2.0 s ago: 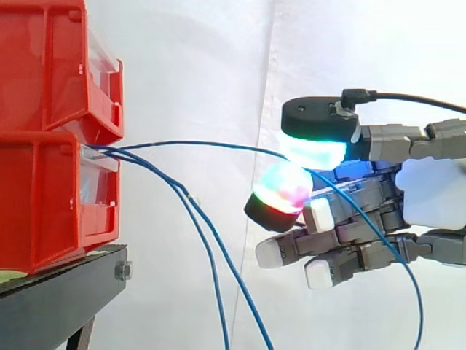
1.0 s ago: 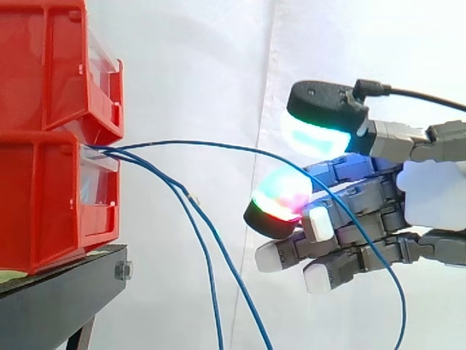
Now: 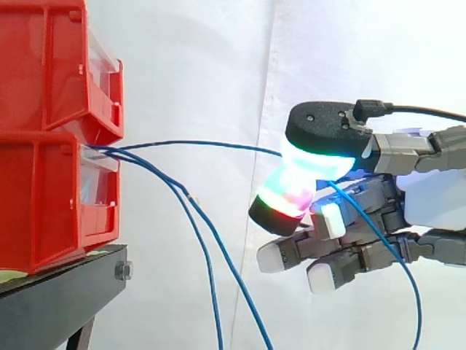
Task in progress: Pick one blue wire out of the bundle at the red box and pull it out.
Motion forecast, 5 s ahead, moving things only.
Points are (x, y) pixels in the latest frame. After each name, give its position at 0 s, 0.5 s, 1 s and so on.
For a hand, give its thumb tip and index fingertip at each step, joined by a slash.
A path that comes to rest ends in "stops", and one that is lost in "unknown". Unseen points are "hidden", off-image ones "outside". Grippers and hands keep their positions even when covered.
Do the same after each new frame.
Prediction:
blue wire: (311, 168) (315, 171) (321, 174) (332, 190) (317, 195) (291, 201) (295, 182) (301, 172) (306, 162) (312, 149) (316, 139)
five-fingered robot hand: (299, 165)/(286, 186) (299, 149)/(290, 184) (300, 153)/(291, 184) (300, 165)/(289, 184) (302, 148)/(288, 196) (298, 200)/(286, 230) (290, 181)/(281, 209) (290, 165)/(281, 194) (290, 149)/(282, 179) (287, 123)/(278, 162) (283, 106)/(274, 149)

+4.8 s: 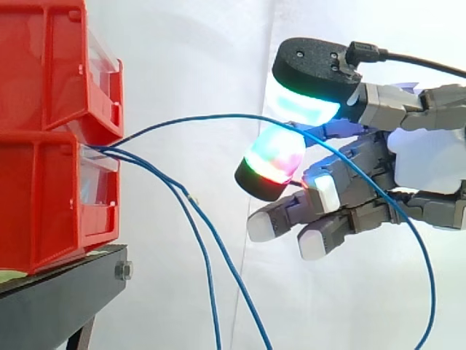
blue wire: (316, 141) (316, 137) (316, 137) (317, 141) (318, 146) (312, 167) (310, 174) stops
five-fingered robot hand: (284, 104)/(275, 151) (282, 109)/(273, 145) (284, 117)/(276, 146) (294, 130)/(284, 156) (303, 143)/(292, 166) (318, 182)/(304, 200) (321, 194)/(308, 213) stops

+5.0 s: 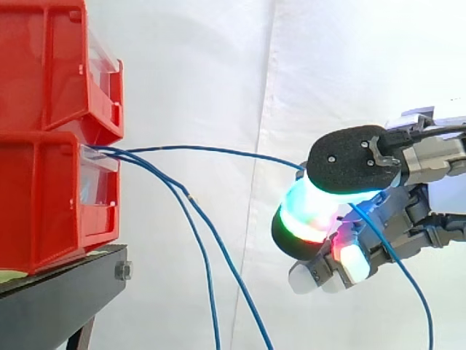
blue wire: (310, 174) (357, 93) (371, 36) (363, 66) (360, 85) (351, 86) (349, 87) (360, 87) (368, 87) stops
five-fingered robot hand: (321, 193)/(308, 212) (330, 76)/(312, 104) (345, 9)/(320, 43) (341, 35)/(320, 78) (338, 39)/(320, 98) (335, 59)/(322, 103) (334, 68)/(324, 104) (334, 63)/(327, 102) (335, 60)/(329, 100) stops

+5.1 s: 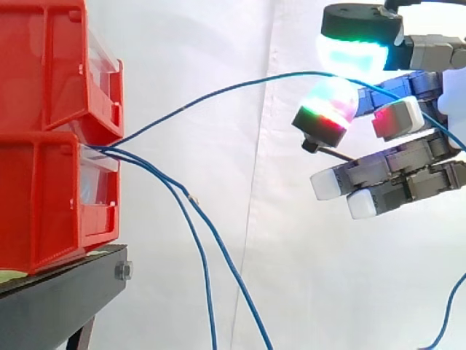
blue wire: (369, 86) (369, 82) (370, 82) (371, 89) (373, 94) (365, 96) (367, 98) (371, 93) (371, 93) (369, 96) (362, 95)
five-fingered robot hand: (336, 59)/(330, 100) (342, 55)/(330, 98) (338, 57)/(336, 97) (342, 59)/(337, 104) (341, 67)/(336, 111) (341, 45)/(333, 112) (343, 76)/(335, 113) (344, 71)/(344, 109) (347, 72)/(346, 110) (349, 77)/(345, 114) (348, 75)/(340, 113)

